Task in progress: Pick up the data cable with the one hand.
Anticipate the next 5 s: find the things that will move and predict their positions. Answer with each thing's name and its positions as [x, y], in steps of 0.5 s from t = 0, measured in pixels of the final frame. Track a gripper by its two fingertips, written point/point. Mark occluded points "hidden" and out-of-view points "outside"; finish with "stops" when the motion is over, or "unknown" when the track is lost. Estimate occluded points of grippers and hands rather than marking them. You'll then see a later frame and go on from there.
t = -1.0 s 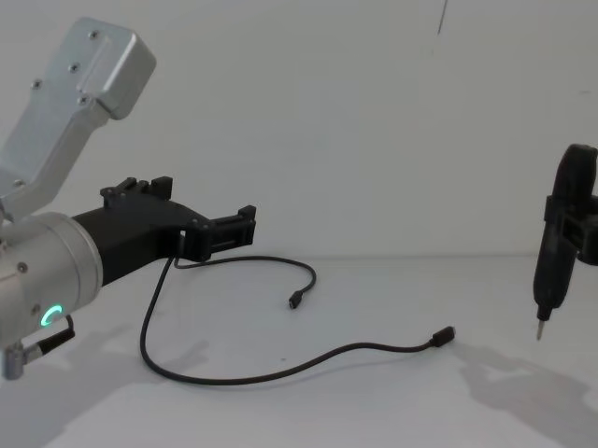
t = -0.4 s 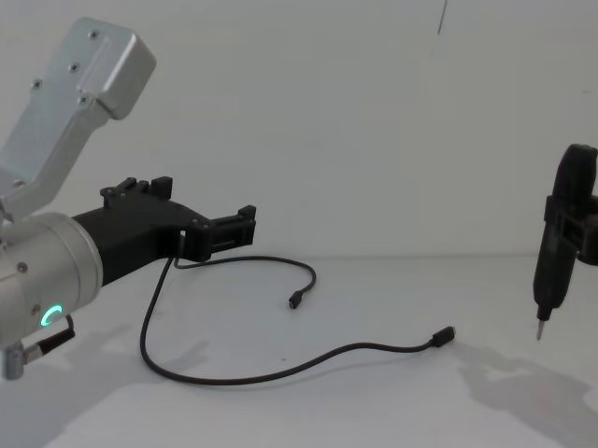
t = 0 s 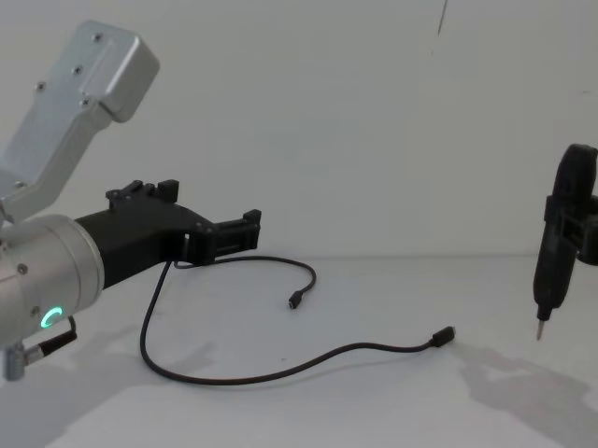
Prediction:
black data cable: [273, 325] [273, 325] [273, 325] [273, 325] [273, 325] [273, 325] [273, 325] [273, 325] [271, 326] [269, 320] [261, 310]
left gripper: [170, 189]/[253, 218] [213, 215]/[288, 251] [262, 248]/[328, 291] [294, 272]/[354, 309] [312, 292]/[372, 325] [325, 305]/[383, 339] [335, 320]/[387, 354] [345, 334]/[387, 365] [356, 345]/[372, 359] [357, 333]/[363, 341] [338, 309]/[343, 317]

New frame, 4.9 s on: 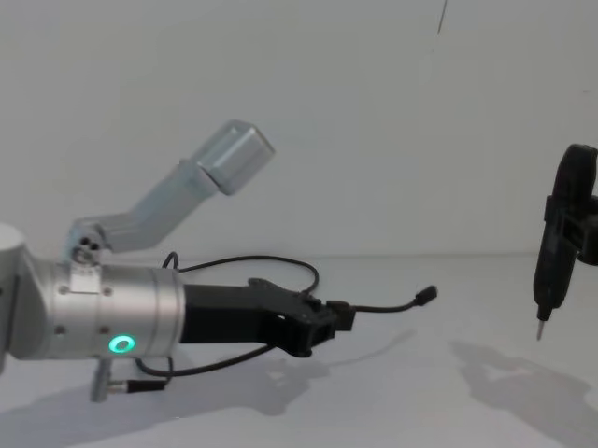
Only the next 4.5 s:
black data cable: [263, 310] [250, 311] [252, 314] [254, 315] stops
black voltage tester pen: [563, 231] [563, 231] [563, 231] [557, 217] [551, 203] [540, 189] [522, 181] [517, 177] [510, 184] [508, 183]
left gripper: [343, 310]/[349, 318] [317, 303]/[323, 313] [324, 303]/[332, 314] [326, 304]/[334, 315] stops
right gripper: [553, 210]/[567, 207] [553, 210]/[567, 207] [553, 210]/[567, 207] [549, 195]/[562, 194] [544, 180]/[557, 180] [534, 165]/[547, 166] [517, 156]/[530, 158] [512, 152]/[524, 154] [505, 159]/[517, 161] [504, 159]/[516, 161]

